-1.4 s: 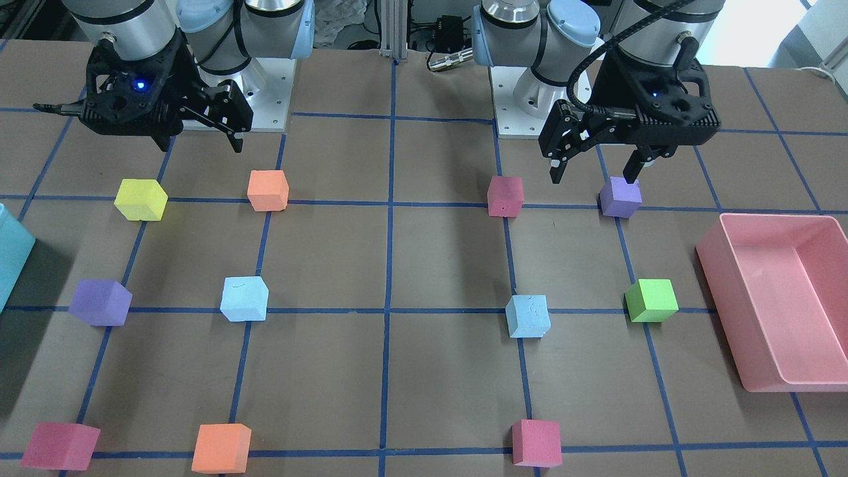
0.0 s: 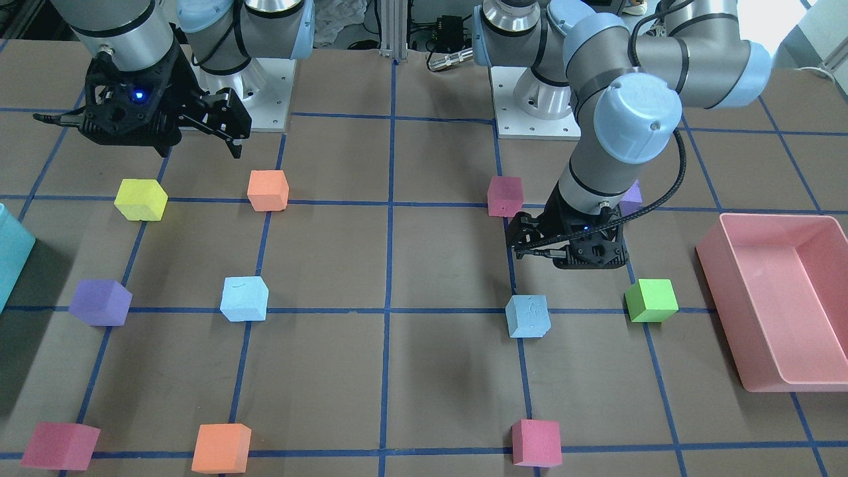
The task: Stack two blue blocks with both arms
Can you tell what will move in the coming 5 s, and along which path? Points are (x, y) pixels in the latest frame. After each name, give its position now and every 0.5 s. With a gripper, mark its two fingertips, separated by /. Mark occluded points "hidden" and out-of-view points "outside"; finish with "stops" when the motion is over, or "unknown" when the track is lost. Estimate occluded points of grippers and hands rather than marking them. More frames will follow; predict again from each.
light blue block: (244, 298) (244, 298) (244, 298) (244, 298) (243, 300) (242, 301) (278, 316) (317, 332) (341, 339) (358, 340) (375, 341)
robot's left gripper: (573, 254)/(520, 255) (558, 285)/(509, 286) (551, 299)/(504, 300) (548, 308)/(502, 309) (543, 314)/(506, 315) (542, 320)/(515, 321) (544, 322)/(518, 323) stops
robot's right gripper: (237, 155)/(172, 154) (245, 190)/(183, 188) (256, 248)/(200, 249) (259, 278)/(206, 281) (263, 293)/(212, 292) (260, 299)/(223, 298) (257, 315)/(227, 314) (319, 329)/(288, 326) (373, 335)/(342, 333) (391, 337)/(362, 335) (399, 337)/(364, 335)

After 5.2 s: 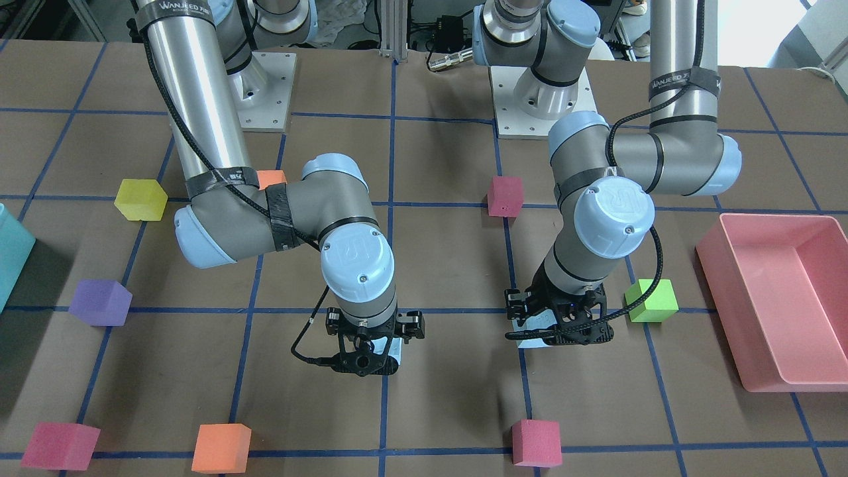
light blue block: (535, 327) (499, 327) (464, 328) (431, 331) (399, 334) (381, 334) stops
robot's left gripper: (547, 321)/(519, 322) (525, 321)/(496, 323) (471, 321)/(441, 323) (418, 322)/(388, 324) (406, 328)/(376, 329) (399, 329)/(369, 330) (399, 327)/(361, 328) (422, 328)/(368, 328) (524, 282)/(461, 278) (613, 204)/(540, 201) (640, 166)/(567, 165)
robot's right gripper: (403, 337)/(357, 335) (373, 337)/(318, 334) (264, 290)/(200, 290) (214, 231)/(144, 231) (216, 215)/(146, 214) (222, 194)/(154, 193) stops

